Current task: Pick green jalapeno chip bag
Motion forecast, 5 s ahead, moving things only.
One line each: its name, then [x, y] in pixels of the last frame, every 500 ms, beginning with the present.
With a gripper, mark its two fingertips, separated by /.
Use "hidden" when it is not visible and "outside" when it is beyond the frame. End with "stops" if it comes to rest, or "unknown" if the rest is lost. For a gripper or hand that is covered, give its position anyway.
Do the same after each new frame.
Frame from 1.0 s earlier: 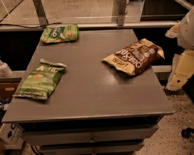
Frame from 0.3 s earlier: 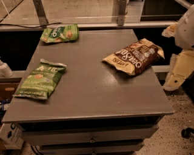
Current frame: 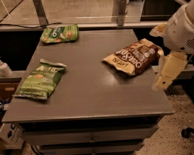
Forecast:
green jalapeno chip bag: [42, 80] [42, 80] [42, 80] [42, 80] [42, 80] [42, 80] [42, 80] [41, 79] [41, 77] [41, 70] [42, 63]
robot gripper: [156, 90]/[151, 33] [123, 91]/[121, 32] [112, 92]/[111, 31] [105, 92]/[103, 33] [82, 95]/[76, 40] [63, 99]/[57, 48] [50, 102]/[46, 55] [43, 103]/[41, 60] [40, 101]/[40, 62] [43, 86]/[43, 70] [43, 73]/[44, 66]

